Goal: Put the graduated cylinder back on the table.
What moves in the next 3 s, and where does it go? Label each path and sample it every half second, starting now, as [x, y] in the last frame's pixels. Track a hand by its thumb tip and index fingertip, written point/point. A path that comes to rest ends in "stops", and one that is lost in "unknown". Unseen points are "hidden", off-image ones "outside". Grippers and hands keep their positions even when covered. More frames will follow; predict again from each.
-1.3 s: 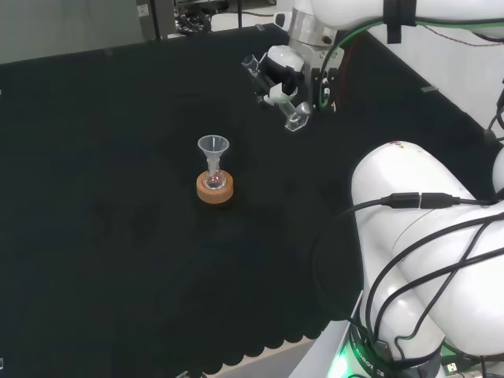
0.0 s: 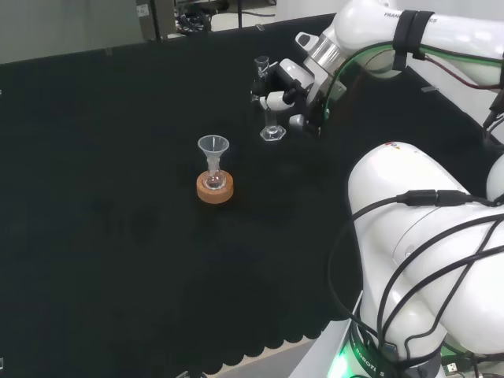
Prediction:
clear glass graduated cylinder: [267, 98] [261, 104] [259, 106] [261, 108] stops
five-fingered robot hand: [255, 100]/[256, 85] [250, 104]/[250, 91] [246, 106]/[245, 93] [248, 105]/[243, 93] [250, 93]/[246, 77] [253, 74]/[251, 52] [255, 56]/[255, 27]

